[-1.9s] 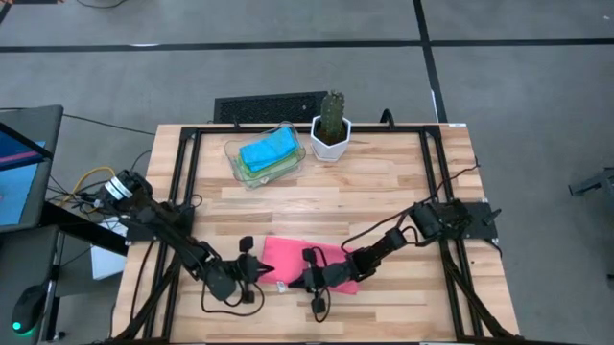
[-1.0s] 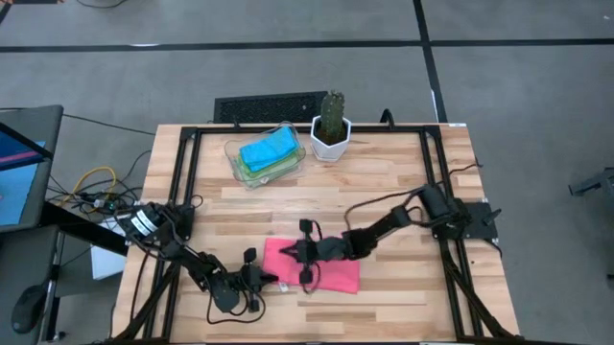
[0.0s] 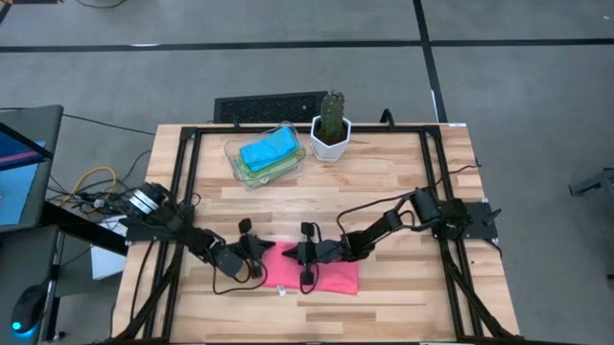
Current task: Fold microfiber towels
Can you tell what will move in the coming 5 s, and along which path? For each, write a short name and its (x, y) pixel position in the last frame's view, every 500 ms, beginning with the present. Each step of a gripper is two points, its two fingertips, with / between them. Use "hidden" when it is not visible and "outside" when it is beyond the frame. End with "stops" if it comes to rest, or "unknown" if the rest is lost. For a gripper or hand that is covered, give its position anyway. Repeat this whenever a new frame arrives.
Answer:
pink microfiber towel: (309, 266) (311, 268) (313, 268) (313, 268) (314, 267) (315, 266) (306, 259) (304, 257) stops
robot's left gripper: (275, 242)/(275, 242) (276, 246)/(276, 246) (277, 247)/(277, 247) (286, 252)/(286, 252) (284, 252)/(284, 252) (282, 251)/(282, 251) (275, 244)/(275, 244) (274, 243)/(274, 243) (277, 249)/(277, 249) stops
robot's right gripper: (282, 254)/(282, 254) (314, 248)/(314, 248) (327, 249)/(327, 248) (323, 251)/(323, 250) (352, 256)/(352, 255) (350, 270)/(350, 269) (338, 290)/(338, 290) (343, 275)/(344, 272) (349, 248)/(352, 237) (345, 250)/(348, 239) (344, 245)/(344, 244)

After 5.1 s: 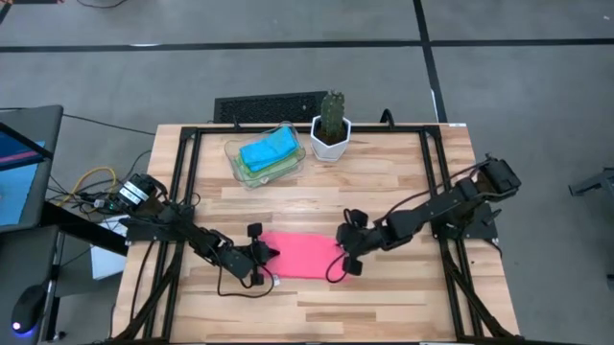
pink microfiber towel: (300, 255) (293, 253) (284, 252) stops
robot's left gripper: (280, 253)/(280, 253) (280, 253)/(280, 253) (281, 253)/(281, 253) (281, 254)/(281, 254) (281, 255)/(281, 255) (281, 255)/(281, 255) (285, 244)/(285, 244) (291, 242)/(291, 242) (286, 241)/(286, 241) stops
robot's right gripper: (339, 244)/(339, 244) (312, 242)/(312, 242) (296, 236)/(296, 235) (289, 239)/(290, 238) (288, 241)/(289, 236) (286, 240)/(288, 228) (297, 239)/(298, 233) (301, 251)/(302, 250) (295, 257)/(295, 256) (292, 264)/(292, 263) (290, 230)/(290, 230)

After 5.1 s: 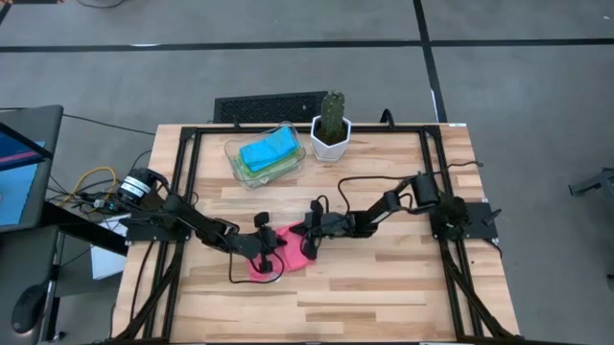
robot's left gripper: (286, 243)/(286, 243) (284, 234)/(284, 234) (280, 234)/(280, 234) (281, 236)/(281, 236) (269, 227)/(269, 227) (254, 233)/(254, 233) (243, 227)/(243, 227) (241, 231)/(246, 240) (242, 232)/(245, 238) (249, 238)/(249, 239) (260, 236)/(260, 237)
robot's right gripper: (291, 230)/(291, 230) (290, 230)/(290, 229) (284, 238)/(284, 237) (288, 259)/(288, 258) (283, 258)/(283, 257) (277, 231)/(277, 230) (271, 231)/(271, 229) (272, 238)/(272, 237) (278, 249)/(278, 248) (280, 256)/(280, 254) (285, 257)/(285, 256)

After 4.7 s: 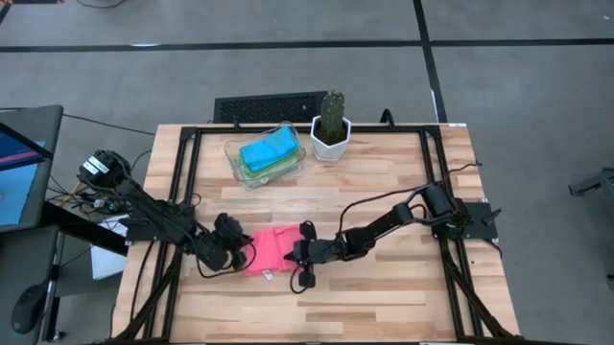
pink microfiber towel: (275, 249) (278, 247) (281, 244) (286, 241) (294, 240) (295, 237) (301, 236) (303, 232) stops
robot's left gripper: (253, 239)/(253, 239) (265, 236)/(265, 237) (277, 229)/(278, 230) (290, 230)/(290, 230) (291, 223)/(291, 223) (296, 223)/(296, 223) (303, 221)/(303, 221) (312, 223)/(312, 224) (313, 225)/(313, 225) (312, 225)/(315, 228) (313, 229)/(317, 238)
robot's right gripper: (285, 259)/(285, 258) (285, 256)/(285, 255) (283, 253)/(283, 252) (283, 255)/(283, 254) (304, 255)/(305, 254) (297, 251)/(298, 250) (313, 251)/(314, 250) (312, 245)/(312, 245) (312, 246)/(312, 245) (321, 245)/(321, 243) (318, 223)/(319, 221)

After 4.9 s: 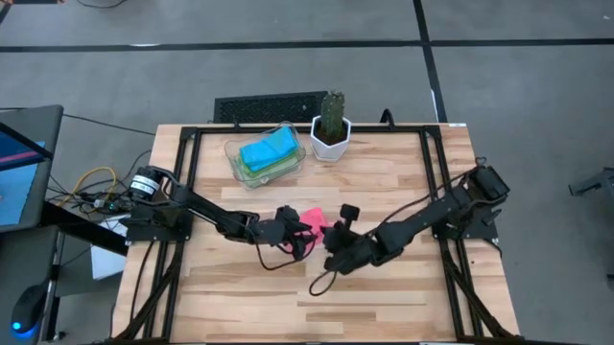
pink microfiber towel: (307, 230) (307, 230) (308, 231) (308, 233) (311, 236) (313, 238) stops
robot's left gripper: (312, 228)/(317, 236) (304, 222)/(308, 230) (303, 234)/(306, 240) (304, 235)/(307, 241) (305, 233)/(308, 240) (306, 241)/(309, 248) (306, 244)/(309, 251) (307, 248)/(310, 255) (299, 247)/(300, 255) (289, 252)/(290, 262) (272, 244)/(273, 255)
robot's right gripper: (321, 229)/(322, 228) (319, 214)/(319, 213) (329, 229)/(329, 228) (318, 227)/(318, 226) (325, 234)/(326, 233) (316, 240)/(317, 240) (316, 228)/(316, 227) (317, 224)/(317, 223) (335, 224)/(338, 217) (337, 236)/(345, 224) (329, 233)/(339, 224)

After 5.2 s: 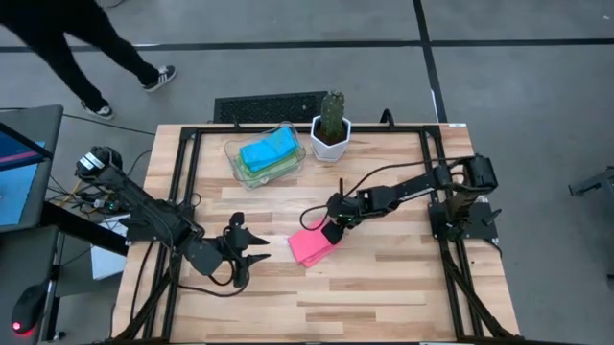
pink microfiber towel: (314, 241) (316, 241) (308, 239) (287, 197) (265, 156) (261, 149) (264, 150) stops
robot's left gripper: (270, 244)/(271, 255) (267, 243)/(269, 253) (250, 230)/(251, 240) (229, 207)/(230, 216) (225, 200)/(227, 209) (225, 199)/(226, 208) (225, 199)/(226, 208) (224, 198)/(226, 207) (224, 198)/(226, 207) stops
robot's right gripper: (328, 232)/(338, 223) (328, 235)/(333, 228) (317, 228)/(317, 227) (287, 184)/(288, 183) (278, 145)/(278, 144) (265, 143)/(266, 143) (276, 142)/(277, 141) (275, 142)/(280, 137) (272, 134)/(279, 127) (277, 145)/(280, 142) (272, 133)/(274, 130)

